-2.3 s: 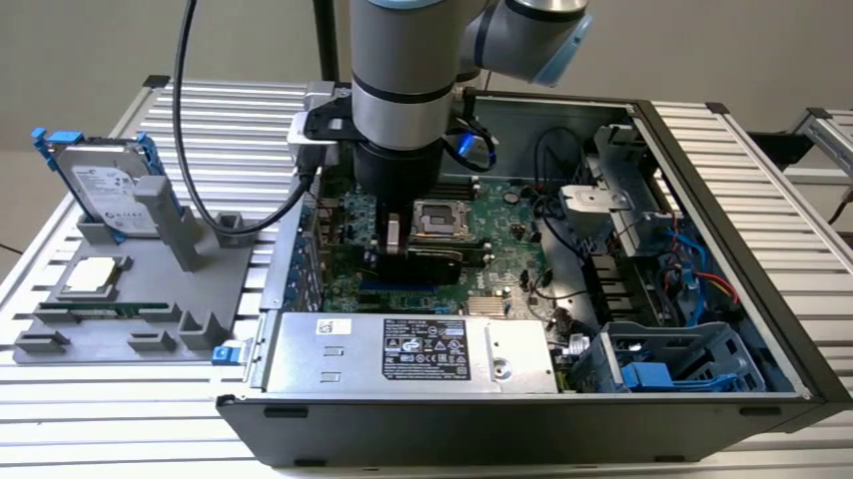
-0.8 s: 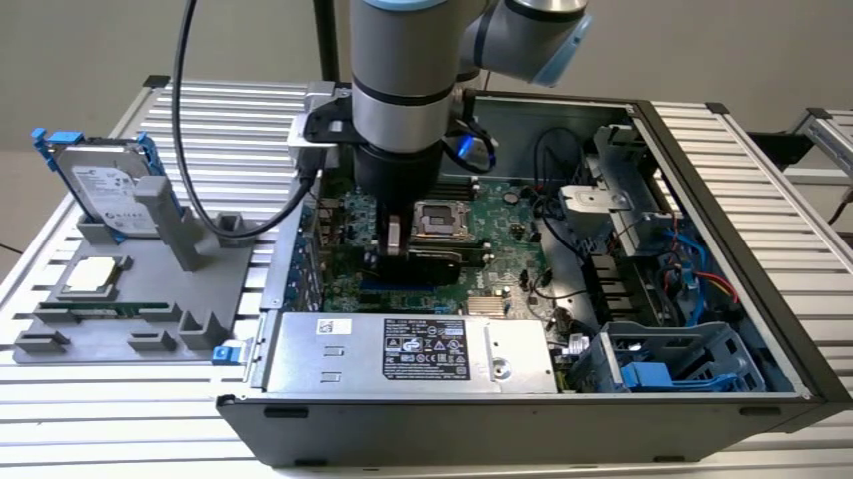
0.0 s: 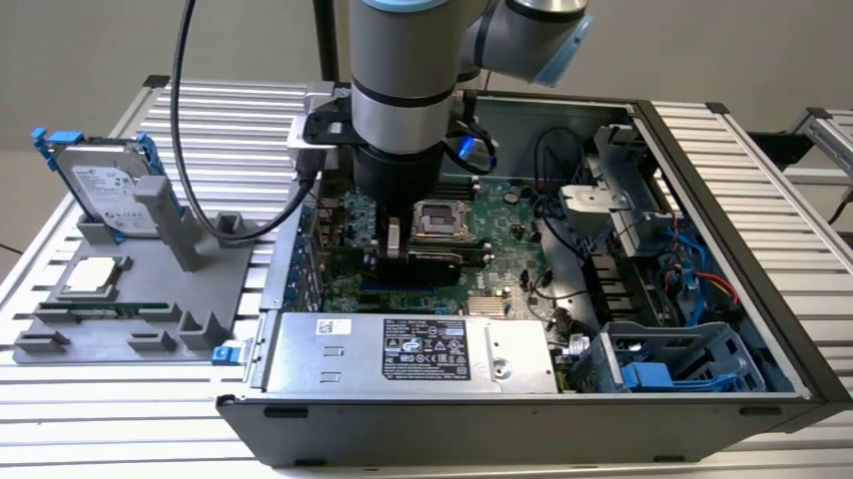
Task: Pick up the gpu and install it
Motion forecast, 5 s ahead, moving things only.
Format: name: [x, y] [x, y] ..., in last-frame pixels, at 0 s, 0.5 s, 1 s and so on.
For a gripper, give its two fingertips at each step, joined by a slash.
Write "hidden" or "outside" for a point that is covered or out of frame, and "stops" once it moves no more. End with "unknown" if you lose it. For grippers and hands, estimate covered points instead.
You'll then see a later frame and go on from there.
gripper: [392, 274]/[393, 262] [392, 275]/[393, 263] [391, 277]/[393, 265] [391, 278]/[392, 266] [391, 279]/[392, 267] [391, 279]/[392, 266] [391, 279]/[393, 264] [392, 279]/[393, 262] [392, 269]/[394, 244] [392, 257]/[395, 225] [393, 250]/[396, 222]

